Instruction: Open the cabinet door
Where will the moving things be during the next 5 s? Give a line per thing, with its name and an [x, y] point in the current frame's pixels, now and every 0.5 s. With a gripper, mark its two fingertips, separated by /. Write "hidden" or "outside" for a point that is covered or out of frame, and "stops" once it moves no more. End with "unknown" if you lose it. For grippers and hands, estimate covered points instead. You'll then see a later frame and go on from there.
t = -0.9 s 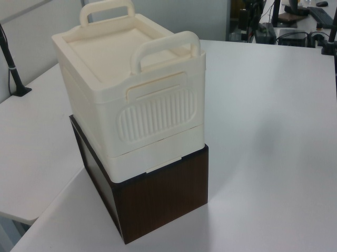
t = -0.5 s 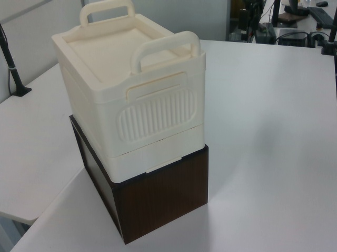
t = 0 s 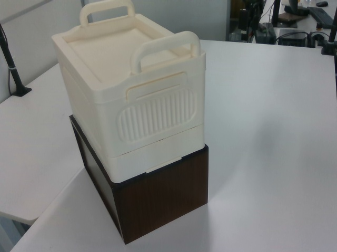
cream plastic cabinet door: hidden hidden hidden hidden hidden hidden hidden [188, 72] [193, 69] stops
gripper: [257, 31]/[247, 41] [254, 33]/[246, 43] [236, 46]/[235, 57] [215, 62]/[225, 76] [197, 76]/[210, 89] [199, 90]/[202, 93] [203, 90]/[205, 92] [229, 75]/[239, 82] [248, 34]/[266, 44] [240, 37]/[263, 49] [223, 64]/[241, 76]

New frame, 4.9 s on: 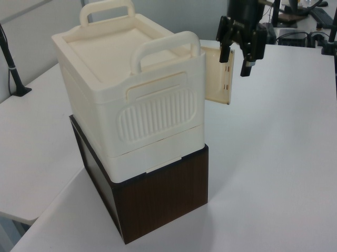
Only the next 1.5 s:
cream plastic cabinet door: [194, 68] [195, 58] [188, 52] [182, 48]
gripper: [225, 64]/[244, 76] [220, 55]/[233, 66] [220, 36]/[226, 48] [231, 28]/[229, 38]

